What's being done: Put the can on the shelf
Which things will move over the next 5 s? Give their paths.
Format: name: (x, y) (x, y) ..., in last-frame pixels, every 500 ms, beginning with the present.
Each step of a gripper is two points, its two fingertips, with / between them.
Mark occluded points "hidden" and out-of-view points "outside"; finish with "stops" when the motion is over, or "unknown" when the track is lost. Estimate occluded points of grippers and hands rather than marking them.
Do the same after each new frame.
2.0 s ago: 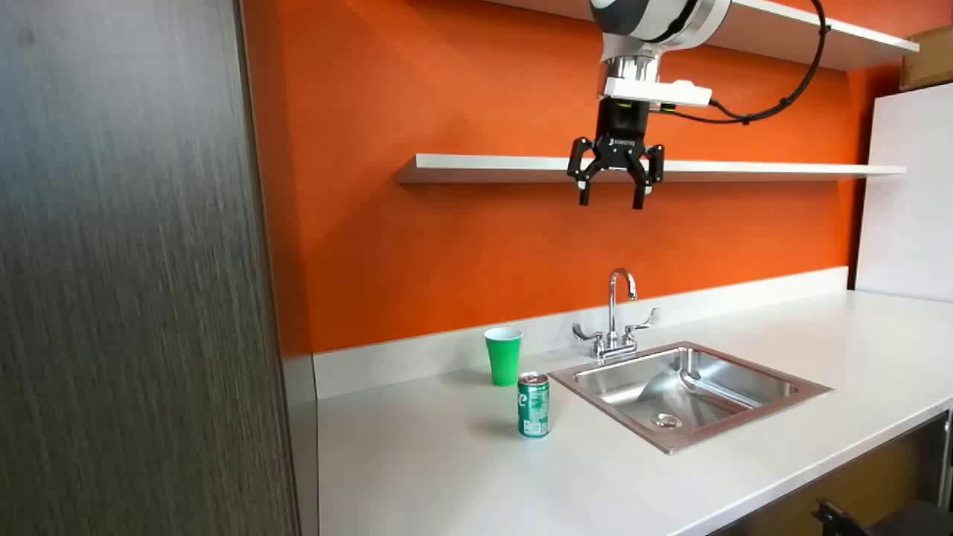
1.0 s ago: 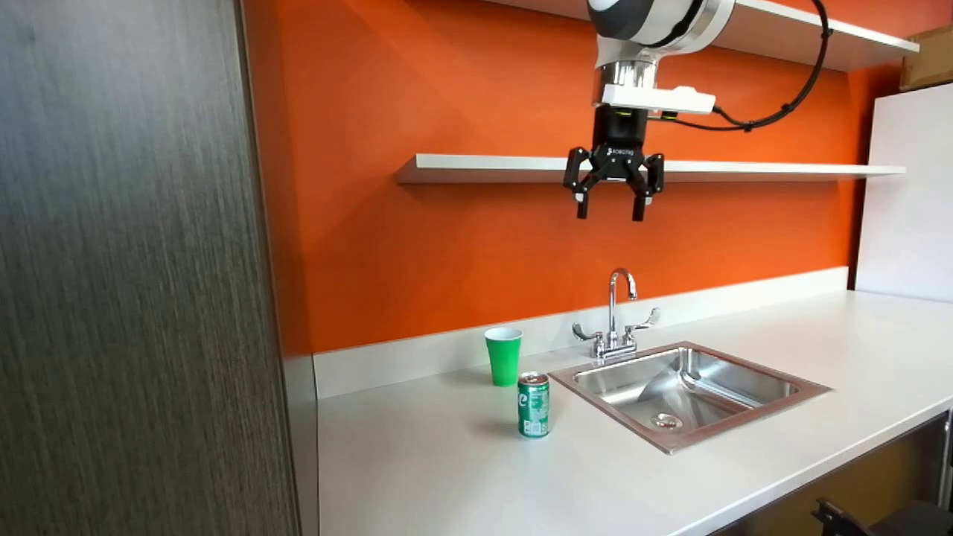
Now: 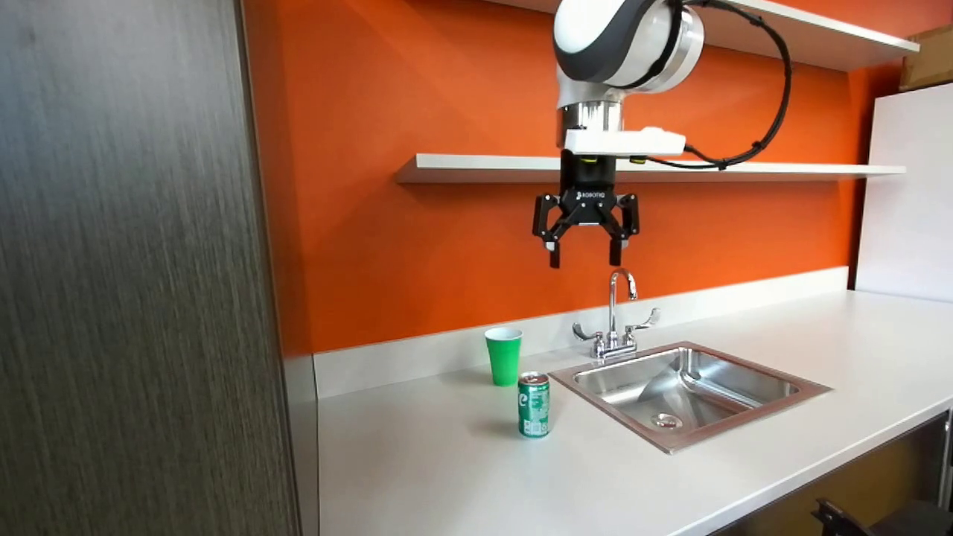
gripper: (612, 264)/(558, 267) (594, 287)/(542, 287) (591, 314)/(540, 316) (589, 341)/(540, 346) (587, 374)/(539, 381) (586, 396)/(538, 405) (577, 402)/(530, 411) (574, 402)/(527, 410) (567, 396)/(521, 403) (558, 390)/(513, 394) (554, 387)/(509, 390)

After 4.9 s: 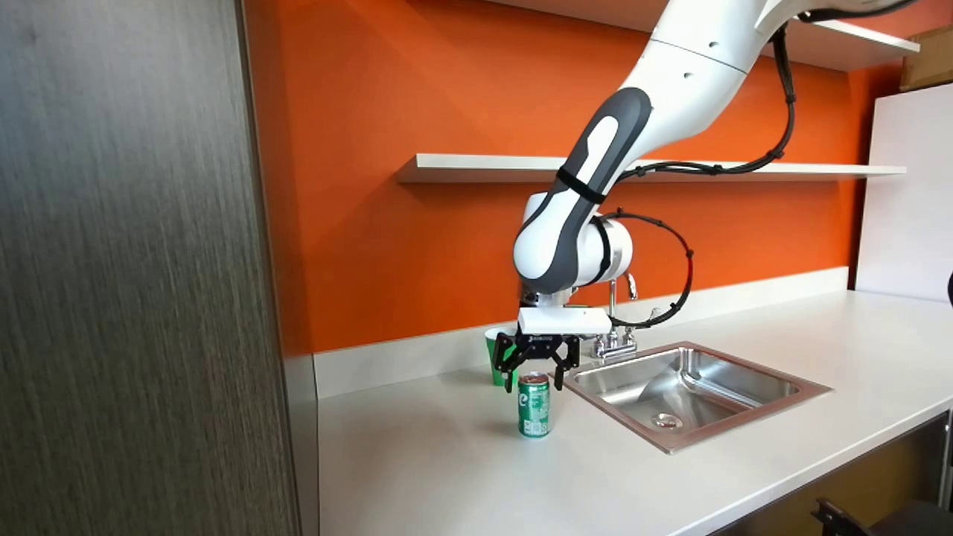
green soda can: (533, 405) (533, 405) (532, 405) (532, 405) (532, 398) (534, 370) (537, 325) (536, 265) (538, 198) (538, 144) (538, 99)
gripper: (555, 387)/(510, 391) (553, 387)/(509, 390) (553, 386)/(509, 389) (546, 392)/(516, 394) (547, 390)/(517, 392) (548, 360)/(518, 362) (554, 315)/(522, 317) (554, 255)/(520, 254) (557, 184)/(523, 179) (556, 133)/(522, 126) (559, 89)/(524, 83)

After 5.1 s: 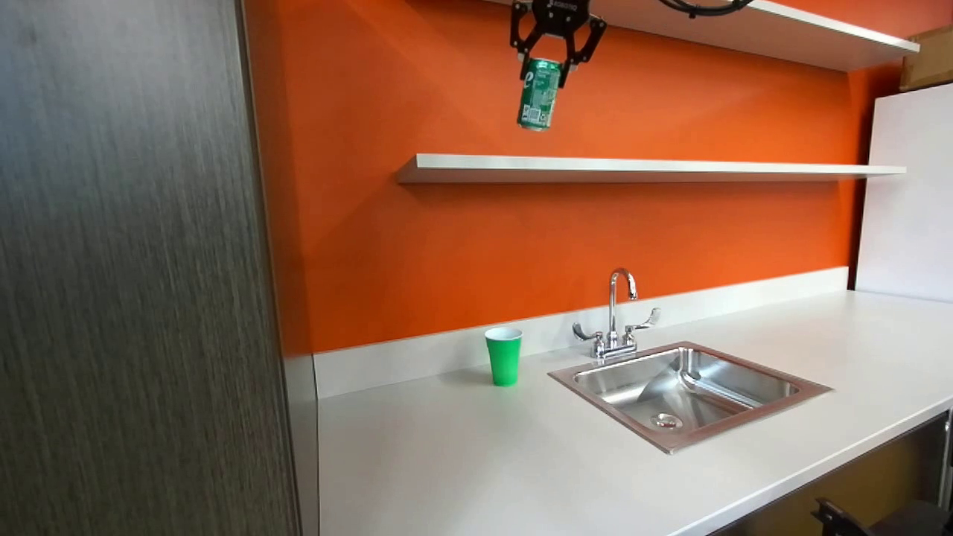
green soda can: (539, 94) (524, 98) (510, 107) (500, 119) (497, 123) (496, 129) stops
gripper: (559, 85)/(524, 79) (542, 82)/(510, 77) (527, 98)/(497, 94) (515, 109)/(486, 107) (512, 115)/(485, 113) (511, 122)/(484, 121) (509, 124)/(483, 123) (516, 122)/(476, 121) (520, 116)/(480, 115) (520, 113)/(479, 113) (521, 107)/(478, 106)

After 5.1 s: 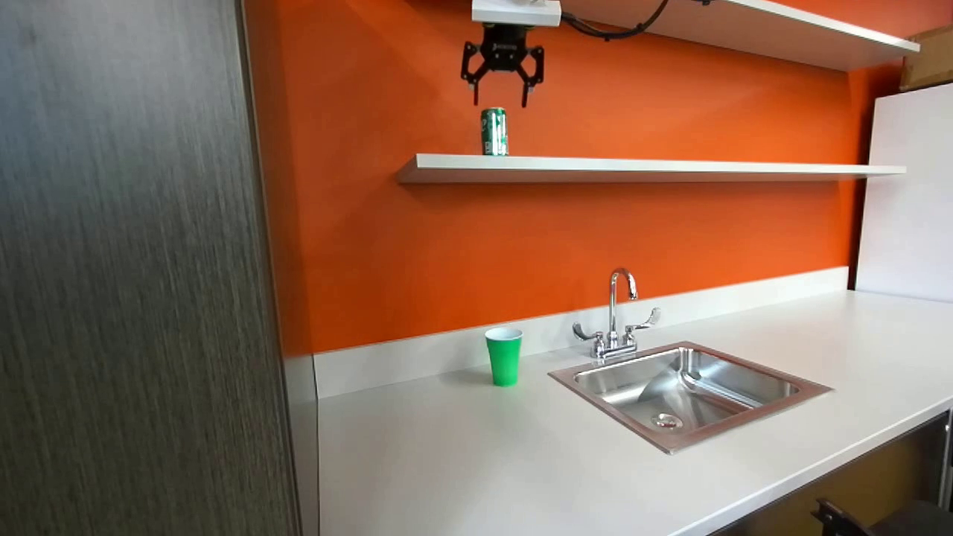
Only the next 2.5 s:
gripper: (522, 105)/(478, 104) (540, 105)/(495, 103) (579, 134)/(535, 136) (603, 186)/(558, 186) (631, 227)/(584, 231) unknown

